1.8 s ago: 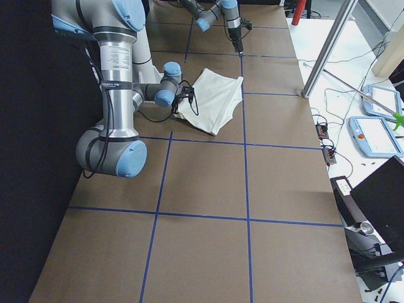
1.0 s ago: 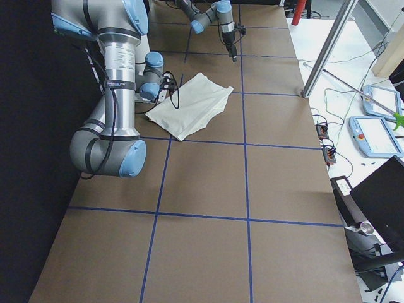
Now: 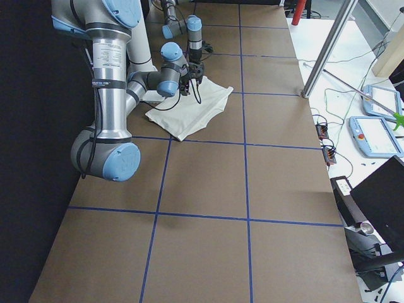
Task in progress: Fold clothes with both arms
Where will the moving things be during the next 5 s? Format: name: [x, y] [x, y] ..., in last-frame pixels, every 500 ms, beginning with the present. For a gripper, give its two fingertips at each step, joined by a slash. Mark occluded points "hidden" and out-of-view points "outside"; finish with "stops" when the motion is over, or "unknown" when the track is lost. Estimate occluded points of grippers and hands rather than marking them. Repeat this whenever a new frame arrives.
white garment: [191, 105] [191, 105] [192, 105] [193, 104] [197, 102] [210, 97] [222, 93] [228, 93] stops
robot's left gripper: [195, 73]/[200, 78] [192, 73]/[198, 78] [193, 75]/[197, 79] [196, 78]/[196, 78] [205, 74]/[205, 74] [226, 70]/[226, 70] [249, 73]/[249, 73] [257, 78]/[257, 78] [257, 75]/[260, 78] [255, 59]/[258, 66] [238, 43]/[240, 49]
robot's right gripper: [192, 78]/[189, 93] [194, 78]/[190, 94] [194, 79]/[190, 94] [194, 80]/[190, 95] [194, 80]/[190, 95] [194, 82]/[190, 97] [195, 83]/[191, 98] [196, 86]/[191, 101] [196, 87]/[192, 101] [201, 91]/[197, 105] [203, 88]/[201, 100]

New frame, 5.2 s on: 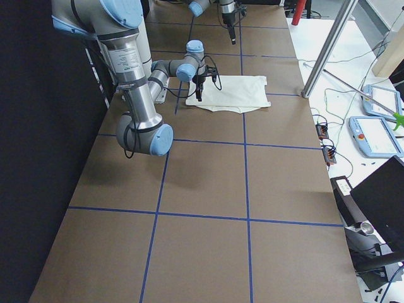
robot's left gripper: [231, 39]/[233, 44] [226, 36]/[227, 42] [224, 38]/[226, 44] [224, 39]/[225, 45] [224, 39]/[225, 45] [223, 40]/[224, 46] [222, 41]/[223, 47] [220, 42]/[221, 49] [218, 44]/[220, 50] [200, 57]/[204, 62] [187, 72]/[191, 76]
robot's right gripper: [201, 90]/[200, 101] [197, 97]/[196, 107] [196, 99]/[195, 108] [195, 101]/[194, 110] [196, 102]/[195, 111] [198, 104]/[197, 113] [199, 109]/[199, 118] [204, 111]/[204, 121] [213, 98]/[214, 107] [212, 85]/[213, 96] [210, 80]/[210, 93]

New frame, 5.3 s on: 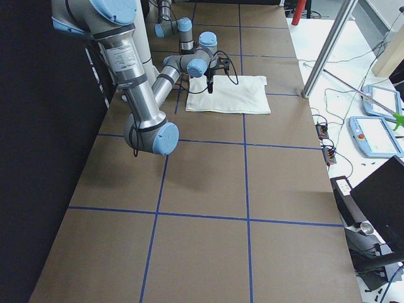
robot's right gripper: [210, 81]/[210, 93] [210, 81]/[210, 93] [210, 81]/[210, 94] [210, 82]/[210, 94] [205, 84]/[202, 96] [194, 88]/[187, 98] [195, 95]/[186, 104] [195, 99]/[186, 107] [194, 100]/[187, 107] [193, 100]/[188, 105] [191, 100]/[191, 100]

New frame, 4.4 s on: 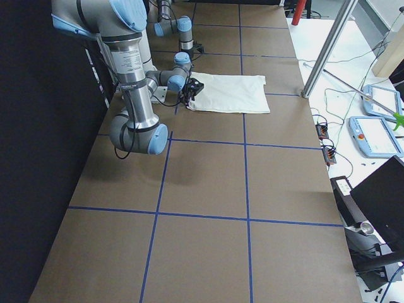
white garment: [228, 93] [227, 93] [225, 92] [217, 90] [216, 90] [221, 91] [227, 92] [231, 93] stops
robot's left gripper: [190, 77]/[190, 77] [190, 76]/[190, 77] [189, 74]/[189, 75] [178, 65]/[178, 65] [179, 62]/[179, 62] [204, 57]/[204, 58] [226, 64]/[226, 65] [233, 67]/[233, 67] [240, 67]/[240, 67] [239, 60]/[246, 63] [235, 56]/[241, 57]
robot's right gripper: [193, 100]/[188, 105] [191, 101]/[191, 101] [190, 94]/[189, 95] [178, 89]/[178, 89] [186, 87]/[186, 87] [210, 85]/[210, 85] [233, 89]/[233, 89] [241, 95]/[241, 95] [244, 95]/[242, 96] [251, 91]/[244, 101] [259, 98]/[253, 110]

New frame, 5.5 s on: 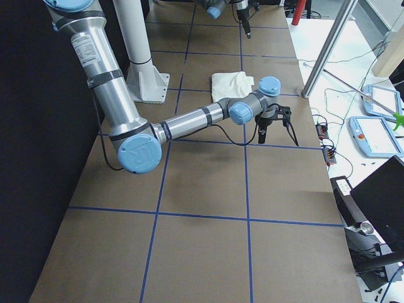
robot's left gripper: [248, 32]/[249, 36] [243, 4]/[239, 10] [234, 0]/[231, 6] outside/[228, 4] outside stops
robot's right gripper: [261, 131]/[260, 147] [238, 185]/[241, 205] [225, 196]/[227, 218] [225, 191]/[227, 213] [224, 188]/[224, 210] [222, 190]/[222, 213] [220, 195]/[219, 218] stops

